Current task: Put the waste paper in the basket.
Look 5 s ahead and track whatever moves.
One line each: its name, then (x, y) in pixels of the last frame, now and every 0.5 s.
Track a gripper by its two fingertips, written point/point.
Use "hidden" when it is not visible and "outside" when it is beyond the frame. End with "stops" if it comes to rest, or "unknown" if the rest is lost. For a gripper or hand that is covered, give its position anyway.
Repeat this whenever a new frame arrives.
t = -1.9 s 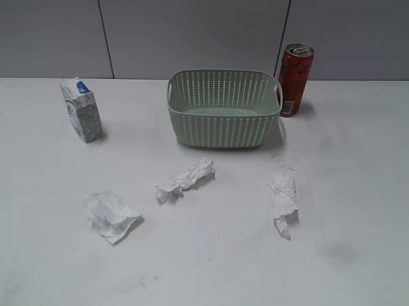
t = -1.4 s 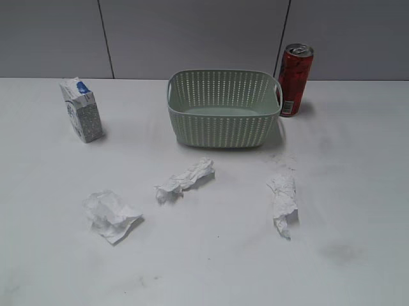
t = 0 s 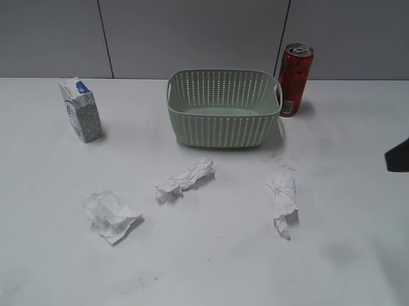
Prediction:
long crumpled white tissue: (284, 203) (285, 205) (286, 206) (286, 186) (284, 140) (257, 35) (255, 39) (253, 43) (251, 48) (249, 52) (247, 56)
robot's right gripper: (392, 162)/outside (283, 173)/(313, 162) (270, 202)/(296, 194) (280, 199)/(282, 199) (276, 134)/(277, 134) (253, 18)/(254, 18) (231, 52)/(237, 51) (218, 62)/(250, 55) (247, 81)/(278, 73) (357, 85)/(393, 82) (399, 120)/outside

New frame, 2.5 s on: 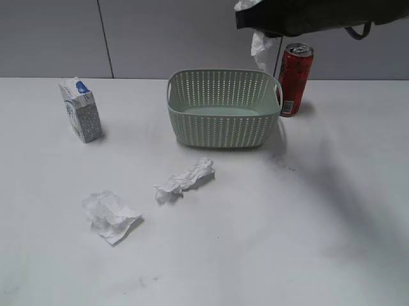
long crumpled white tissue: (258, 34) (256, 39) (253, 43) (251, 47) (249, 52) (247, 56) (245, 60) (243, 65) (241, 69) (239, 73) (237, 78)
robot's right gripper: (254, 20)/(255, 20) (232, 50)/(236, 49) (218, 62)/(249, 54) (244, 81)/(276, 73) (354, 84)/(390, 81) (397, 117)/outside outside outside outside outside outside

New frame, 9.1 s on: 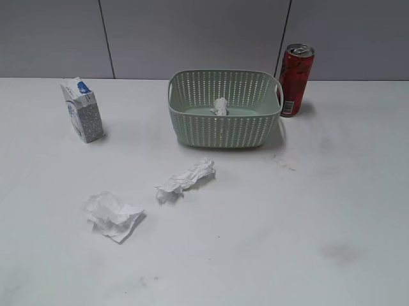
wide crumpled white tissue: (112, 216) (112, 216) (112, 216) (112, 216) (112, 217) (111, 218) (115, 192) (128, 135) (187, 26) hidden hidden
robot's left gripper: outside outside outside (51, 164)/(77, 186) (105, 195)/(128, 217) (106, 211)/(126, 230) (114, 216)/(114, 216) (133, 133)/(133, 133) (194, 15)/(194, 15) (217, 82)/(235, 91) (212, 72)/(239, 88)

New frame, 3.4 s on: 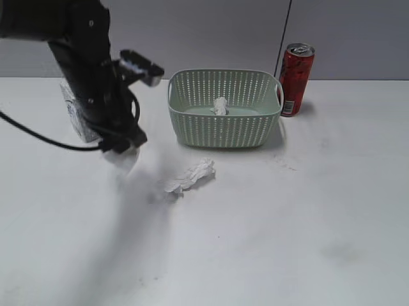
wide crumpled white tissue: (120, 150) (187, 26) hidden hidden hidden hidden hidden hidden hidden hidden hidden
robot's left gripper: (126, 151)/(126, 151) (190, 18)/(190, 18) (220, 77)/(231, 83) (212, 76)/(239, 91) (159, 56)/(187, 68) (43, 65)/(74, 74) outside outside outside stops
robot's right gripper: outside outside outside outside outside outside outside (397, 107)/outside (306, 96)/(340, 86) (189, 133)/(218, 116) (167, 175)/(195, 155)

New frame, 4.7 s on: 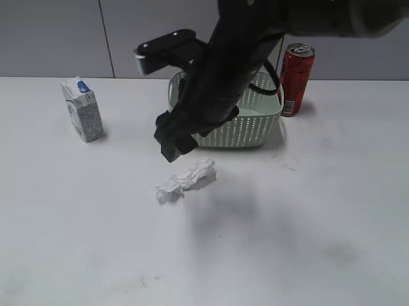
twisted white tissue: (185, 180) (185, 180) (177, 185) (134, 124) (141, 65) (193, 48) (207, 76) (221, 104) (223, 108) stops
robot's right gripper: (169, 154)/(197, 134) (173, 178)/(199, 159) (170, 191)/(193, 176) (152, 169)/(153, 169) (133, 33)/(134, 33) (230, 35)/(230, 35) (217, 102)/(237, 96) (210, 85)/(239, 78) outside outside outside

